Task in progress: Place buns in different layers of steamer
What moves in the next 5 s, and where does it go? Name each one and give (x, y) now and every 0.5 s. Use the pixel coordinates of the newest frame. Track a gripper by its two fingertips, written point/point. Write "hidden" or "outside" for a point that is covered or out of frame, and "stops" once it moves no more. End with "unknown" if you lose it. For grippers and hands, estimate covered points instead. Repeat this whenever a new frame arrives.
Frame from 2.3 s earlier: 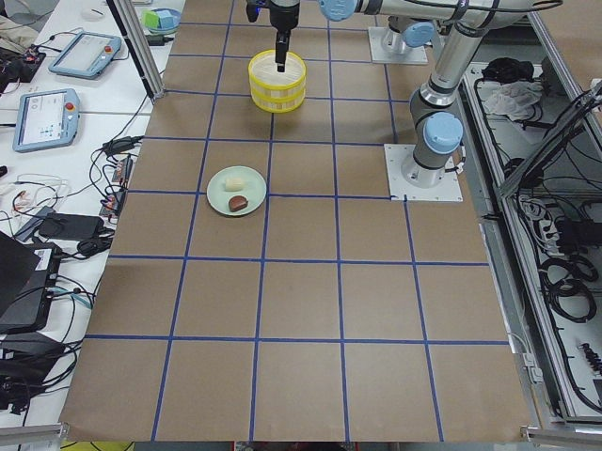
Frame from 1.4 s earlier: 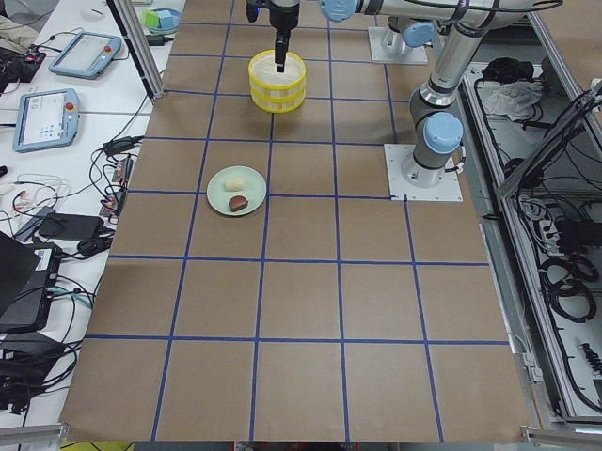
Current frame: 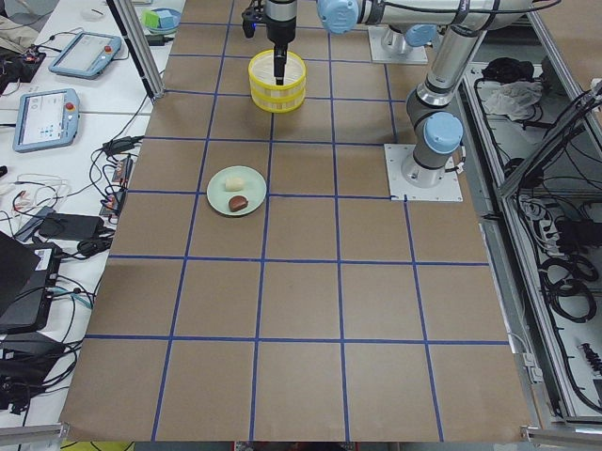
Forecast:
white bun: (234, 184) (234, 184) (234, 184) (234, 184) (234, 184) (234, 184) (233, 179) (231, 174) (232, 152) (241, 123) (249, 94)
yellow steamer layer: (277, 75) (277, 75) (278, 74) (278, 72) (278, 65) (277, 58) (283, 39) (289, 20) (291, 14) stops
robot's left gripper: (280, 91)/(281, 72) (264, 131)/(266, 110) (247, 154)/(249, 134) (234, 180)/(236, 159) (231, 194)/(232, 173) (228, 191)/(229, 169) (232, 192)/(232, 178) (230, 187)/(231, 183) (224, 150)/(224, 147) (231, 117)/(231, 115) (246, 93)/(247, 91)
robot's right gripper: (285, 28)/(286, 14) (282, 55)/(283, 42) (282, 63)/(283, 54) (282, 59)/(283, 57) (281, 53)/(281, 52) (282, 43)/(282, 42) (287, 18)/(287, 17) (289, 2)/(289, 1) stops

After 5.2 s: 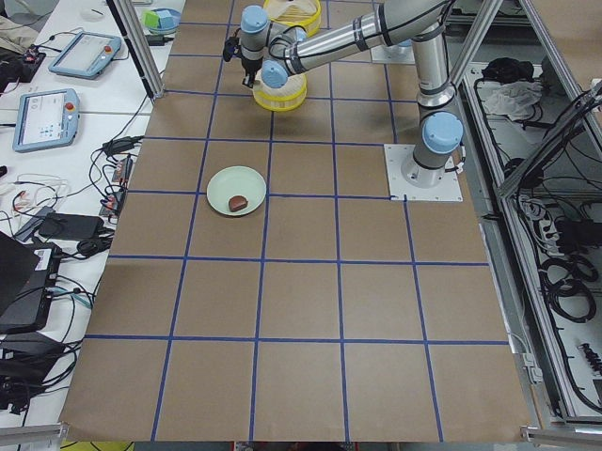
white bun: (253, 82) (258, 82) (263, 83) (268, 84) (268, 84) (268, 84) hidden hidden hidden hidden hidden
yellow steamer layer: (291, 14) (291, 14) (291, 14) (291, 14) (287, 27) (283, 41) (278, 55) (274, 66) (275, 68) stops
robot's left gripper: (253, 86)/(254, 85) (261, 81)/(264, 74) (262, 81)/(269, 63) (266, 77)/(272, 60) (256, 90)/(263, 74) (235, 120)/(242, 102) (230, 162)/(236, 144) (233, 190)/(237, 171) (232, 199)/(233, 180) (232, 205)/(232, 186) (234, 208)/(233, 190)
robot's right gripper: (291, 2)/(291, 1) (291, 2)/(291, 1) (291, 3)/(291, 2) (292, 4)/(291, 2) (290, 8)/(290, 7) (283, 29)/(283, 28) (280, 48)/(280, 46) (278, 52)/(278, 51) (279, 54)/(279, 53) stops

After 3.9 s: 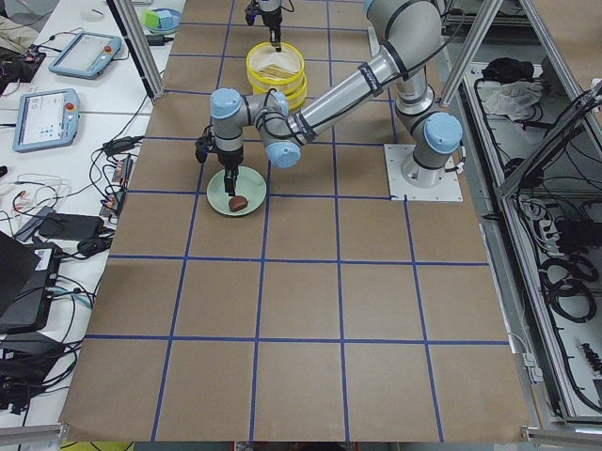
brown bun: (238, 203) (238, 203) (238, 203) (236, 201) (232, 196) (229, 184) (227, 145) (234, 110) (250, 79) (268, 75) (272, 75)
robot's left gripper: (232, 199)/(234, 179) (232, 204)/(231, 185) (234, 208)/(233, 190) (235, 206)/(234, 196) (233, 201)/(232, 198) (222, 185)/(222, 183) (219, 149)/(219, 147) (230, 107)/(229, 105) (250, 77)/(250, 75) (265, 75)/(265, 74) (273, 77)/(273, 75)
robot's right gripper: (279, 54)/(279, 52) (279, 57)/(279, 56) (279, 58)/(280, 57) (281, 58)/(281, 57) (281, 58)/(281, 56) (280, 58)/(281, 47) (282, 28)/(284, 14) outside outside stops

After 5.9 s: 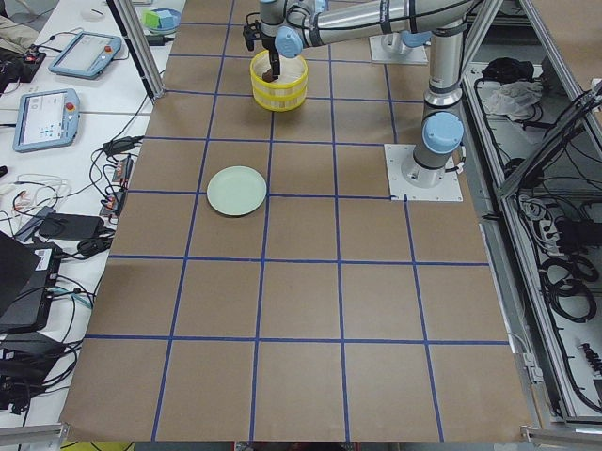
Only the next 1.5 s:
robot's left gripper: (273, 80)/(270, 62) (257, 89)/(257, 71) (261, 92)/(260, 73) (273, 79)/(272, 58)

